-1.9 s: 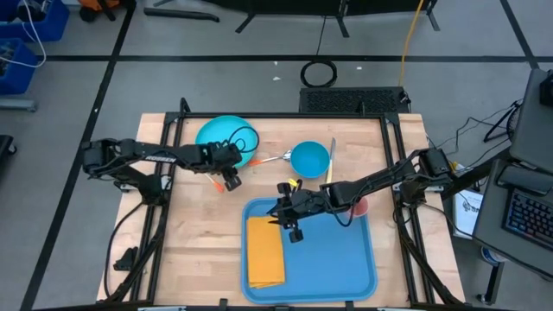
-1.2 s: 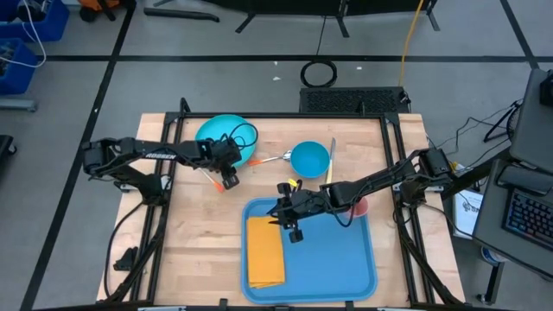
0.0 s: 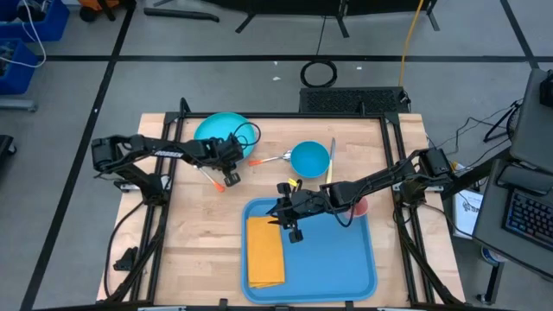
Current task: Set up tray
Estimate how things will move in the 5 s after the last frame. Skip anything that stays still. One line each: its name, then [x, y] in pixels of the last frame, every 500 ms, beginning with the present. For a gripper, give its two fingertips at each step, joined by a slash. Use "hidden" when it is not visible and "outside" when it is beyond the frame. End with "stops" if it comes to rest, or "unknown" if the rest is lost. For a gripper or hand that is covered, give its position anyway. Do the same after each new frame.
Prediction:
teal plate: [224, 138] [225, 140] [228, 142] [243, 161] [260, 185] [272, 211] [293, 225] [305, 238] [311, 243] [314, 240] [314, 248]
robot's left gripper: [234, 165]/[235, 165] [236, 165]/[236, 165] [237, 165]/[237, 165] [244, 187]/[244, 187] [253, 214]/[253, 215] [266, 240]/[266, 241] [284, 256]/[284, 257] [293, 269]/[293, 269] [299, 271]/[299, 271] [300, 270]/[300, 271] [299, 279]/[299, 280]
robot's right gripper: [267, 221]/[266, 214] [267, 221]/[266, 214] [267, 221]/[265, 214] [275, 225]/[272, 217] [295, 216]/[293, 208] [307, 221]/[304, 213] [314, 234]/[311, 226] [321, 246]/[317, 237] stops

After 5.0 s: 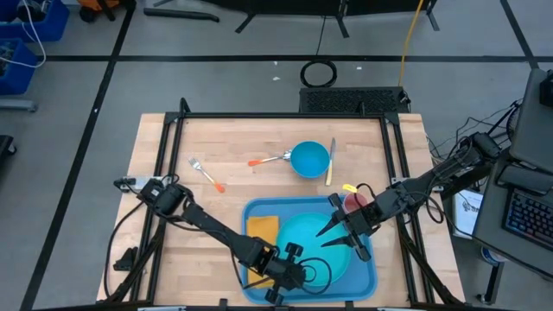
robot's left gripper: [299, 279]/[299, 280] [302, 281]/[301, 283] [302, 280]/[300, 284] [301, 277]/[300, 281] [296, 277]/[294, 281] [258, 246]/[256, 250] [238, 227]/[235, 231] [234, 215]/[233, 219] stops
robot's right gripper: [321, 246]/[317, 237] [325, 252]/[320, 244] [325, 252]/[320, 244] [325, 252]/[320, 244] [316, 237]/[314, 228] [310, 223]/[308, 214] [303, 190]/[303, 183] [304, 179]/[305, 173] [307, 179]/[307, 173] stops

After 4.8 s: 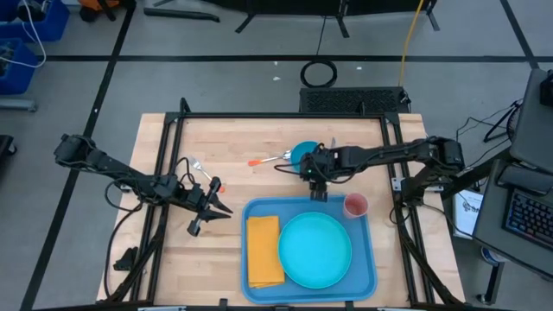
blue bowl: [309, 160] [311, 157] [313, 155] [313, 153] [310, 165] [307, 186] [310, 211] [313, 230] [316, 240] [317, 244] [317, 246]
robot's right gripper: [309, 183]/[310, 172] [309, 180]/[310, 172] [310, 175]/[310, 174] [309, 174]/[309, 174] [308, 184]/[308, 184] [303, 214]/[303, 214] [311, 236]/[311, 236] [313, 255]/[313, 255] [318, 267]/[318, 267] [320, 271]/[320, 271] [321, 276]/[321, 273]

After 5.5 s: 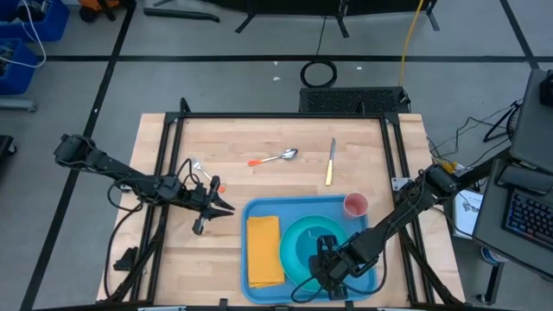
robot's left gripper: [235, 210]/[234, 214] [235, 210]/[234, 214] [236, 207]/[235, 211] [227, 219]/[226, 223] [231, 210]/[230, 214] [238, 191]/[238, 194] [236, 178]/[237, 179] [231, 165]/[232, 165] [224, 159]/[227, 158] [213, 170]/[223, 165] [201, 175]/[211, 170]
robot's right gripper: [321, 278]/[320, 270] [320, 275]/[318, 266] [293, 254]/[292, 245] [269, 223]/[269, 214] [264, 213]/[263, 205] [270, 225]/[268, 216] [273, 200]/[274, 192] [263, 201]/[264, 192] [267, 204]/[267, 195] [277, 218]/[277, 209] [286, 212]/[286, 203]

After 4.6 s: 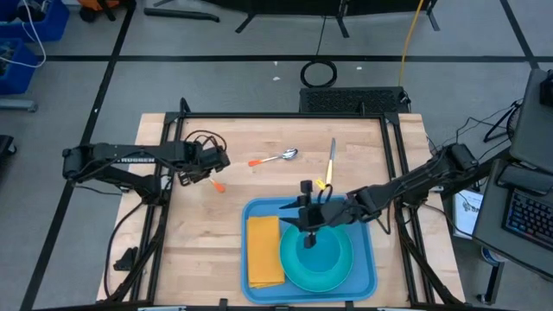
robot's left gripper: [208, 173]/[219, 167] [203, 175]/[212, 170] [202, 182]/[212, 176] [203, 181]/[212, 176] [205, 181]/[213, 175] [206, 180]/[210, 178] [207, 178]/[208, 178] [208, 177]/[208, 177] [205, 180]/[205, 179] [205, 175]/[211, 173] [200, 173]/[208, 170]

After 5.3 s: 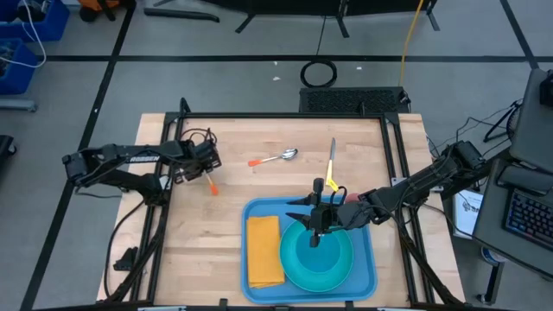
orange-handled fork: [206, 174] [206, 174] [206, 176] [206, 178] [206, 180] [215, 189] [225, 201] [241, 221] [251, 237] [253, 248] [252, 250]
robot's left gripper: [199, 174]/[207, 171] [200, 176]/[207, 173] [203, 175]/[203, 175] [203, 173]/[204, 173] [206, 176]/[206, 176] [214, 180]/[215, 180] [225, 194]/[225, 194] [242, 215]/[242, 215] [249, 228]/[250, 228] [255, 242]/[256, 242] [255, 240]/[256, 240]

